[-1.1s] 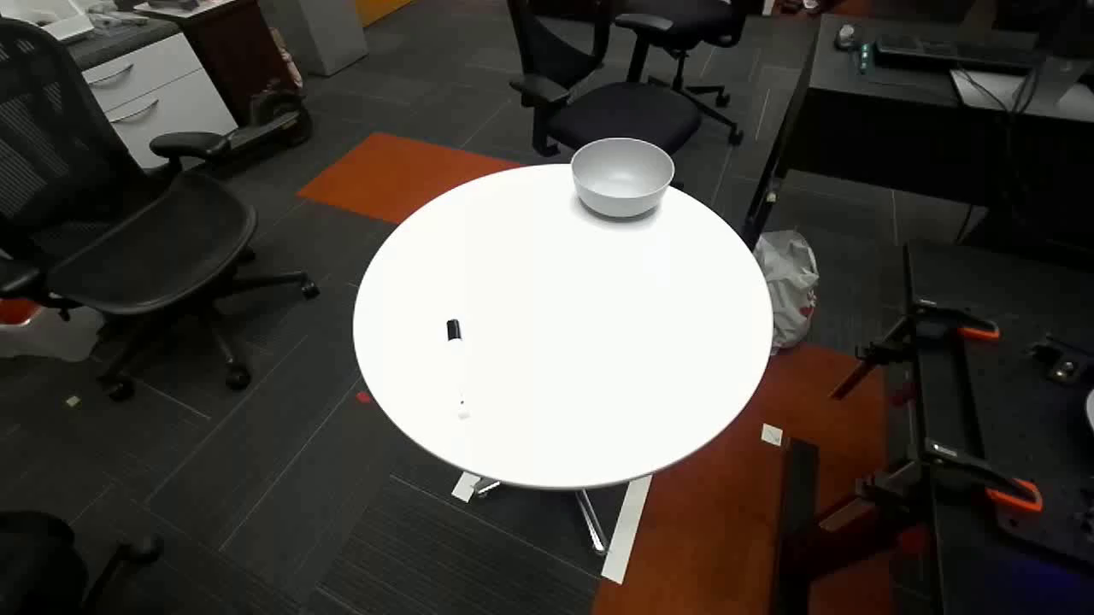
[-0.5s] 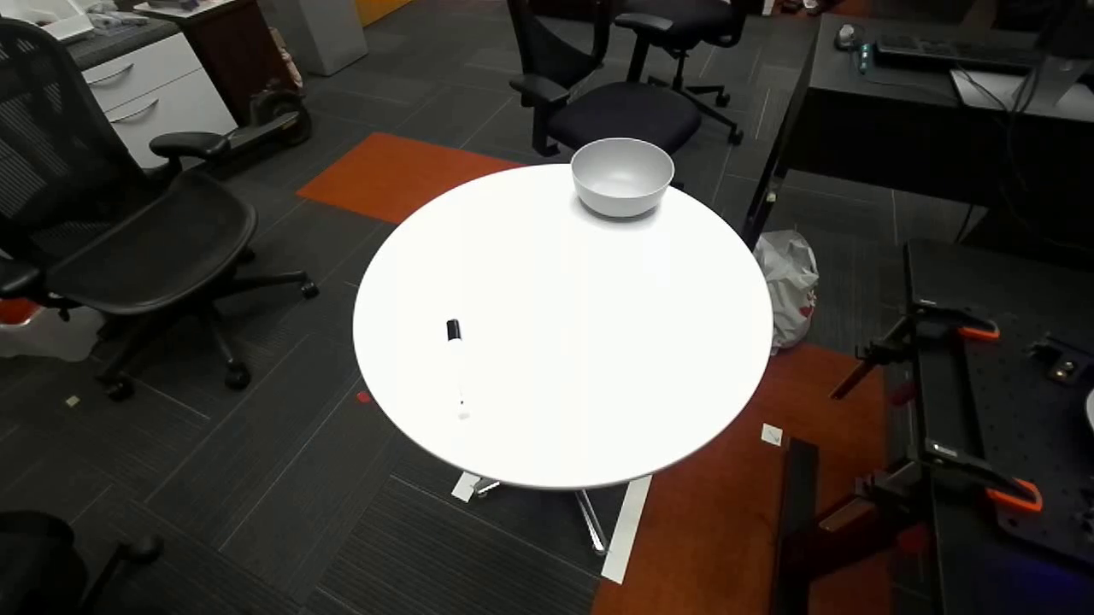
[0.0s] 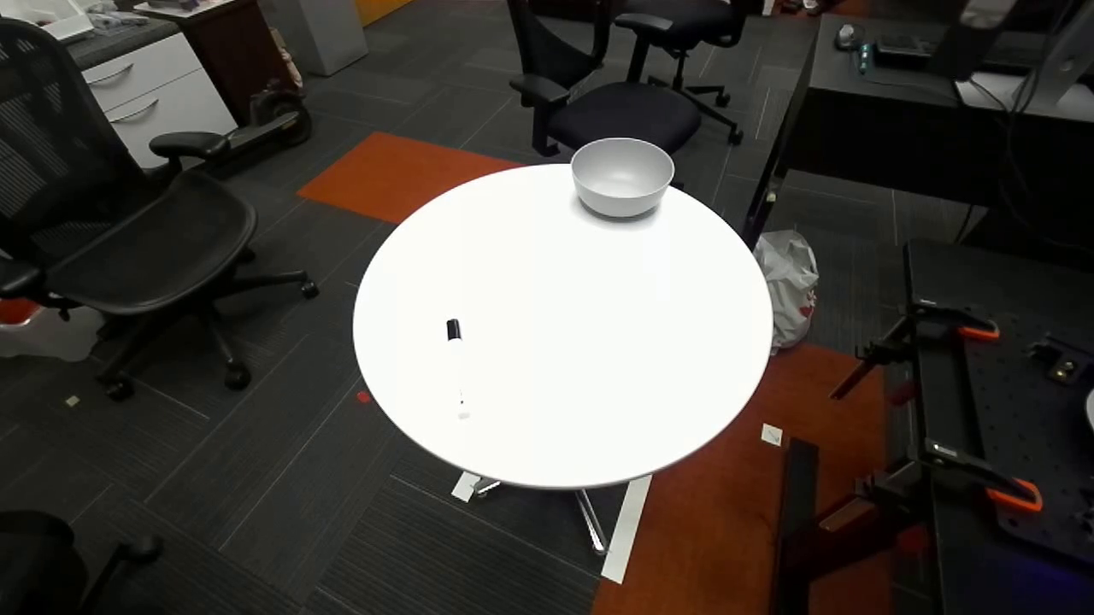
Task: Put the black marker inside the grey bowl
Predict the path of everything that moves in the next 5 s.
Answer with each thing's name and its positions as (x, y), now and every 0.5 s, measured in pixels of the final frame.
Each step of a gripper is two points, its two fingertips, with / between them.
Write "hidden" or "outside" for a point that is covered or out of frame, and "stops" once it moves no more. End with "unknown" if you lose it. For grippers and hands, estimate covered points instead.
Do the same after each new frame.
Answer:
white marker with black cap: (458, 367) (458, 367) (458, 367) (458, 367) (458, 367) (458, 367) (458, 367) (456, 366) (451, 361) (446, 356) (462, 310)
gripper: (954, 58)/(945, 71) (765, 113)/(701, 130) (615, 161)/(513, 166) (547, 246)/(444, 259) (510, 292)/(422, 306) (486, 314)/(407, 327) (490, 334)/(419, 348) (491, 346)/(423, 362) (486, 354)/(434, 368) (464, 361)/(449, 364) (443, 311)/(427, 314)

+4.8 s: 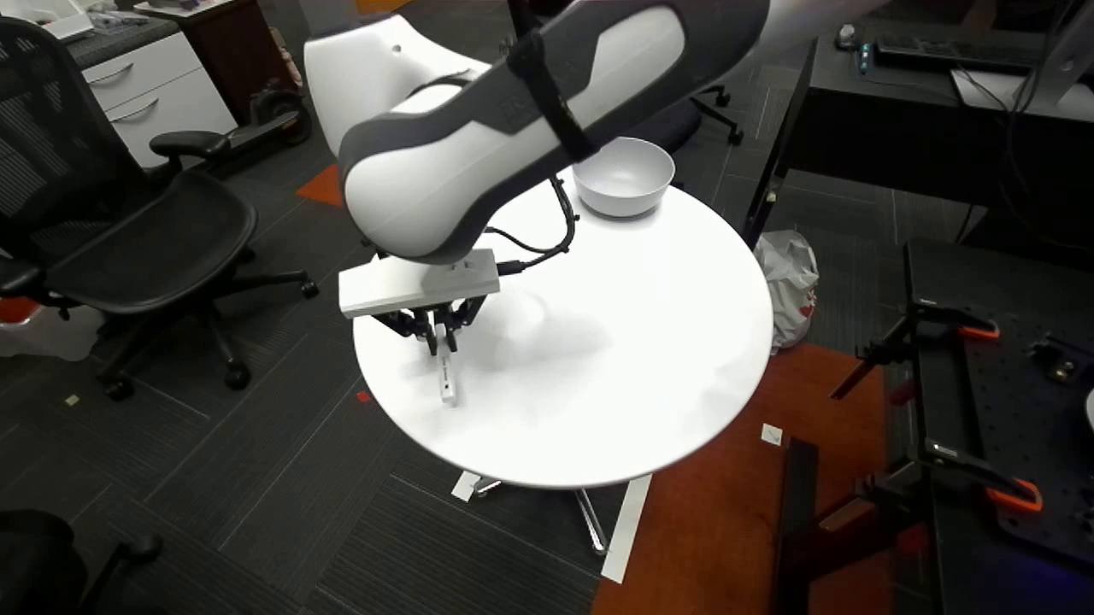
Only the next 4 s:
white marker with black cap: (443, 354) (490, 244) (560, 158) (634, 123) (641, 119) (634, 123) (619, 128) (611, 152) (622, 181)
gripper: (452, 347)/(436, 350) (468, 240)/(452, 241) (566, 156)/(552, 155) (649, 124)/(635, 121) (649, 121)/(636, 118) (645, 125)/(633, 122) (630, 130)/(619, 126) (622, 149)/(608, 143) (631, 145)/(591, 129)

